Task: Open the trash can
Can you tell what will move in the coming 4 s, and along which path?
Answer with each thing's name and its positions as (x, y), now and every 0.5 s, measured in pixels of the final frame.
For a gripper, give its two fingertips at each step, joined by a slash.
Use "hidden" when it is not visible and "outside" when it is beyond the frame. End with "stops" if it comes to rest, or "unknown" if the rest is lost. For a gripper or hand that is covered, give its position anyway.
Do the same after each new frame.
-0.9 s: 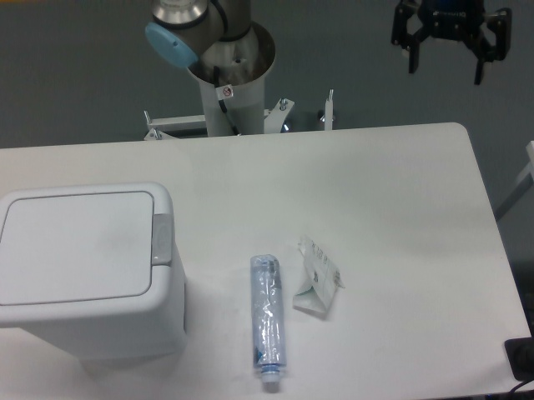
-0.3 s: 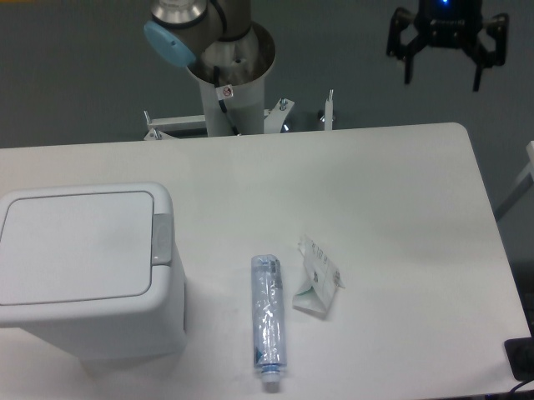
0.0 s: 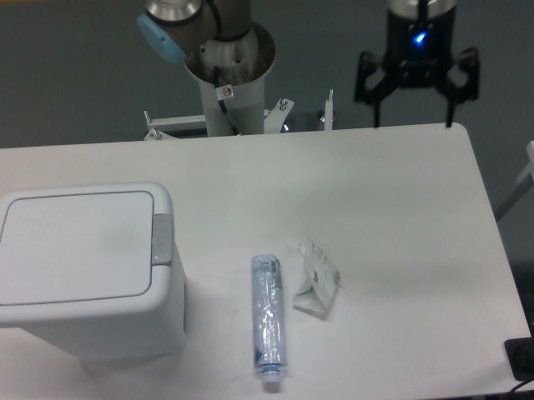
white trash can lid: (77, 247) (77, 247) (77, 247) (77, 247) (77, 247) (77, 247) (44, 238) (11, 229) (11, 238)
gripper: (451, 117)/(386, 117) (348, 183)/(282, 185) (248, 233)/(182, 225) (234, 247)/(169, 238) (229, 253)/(166, 245) (229, 257)/(166, 248) (227, 257)/(164, 248) (226, 259)/(163, 251) (225, 261)/(160, 251)

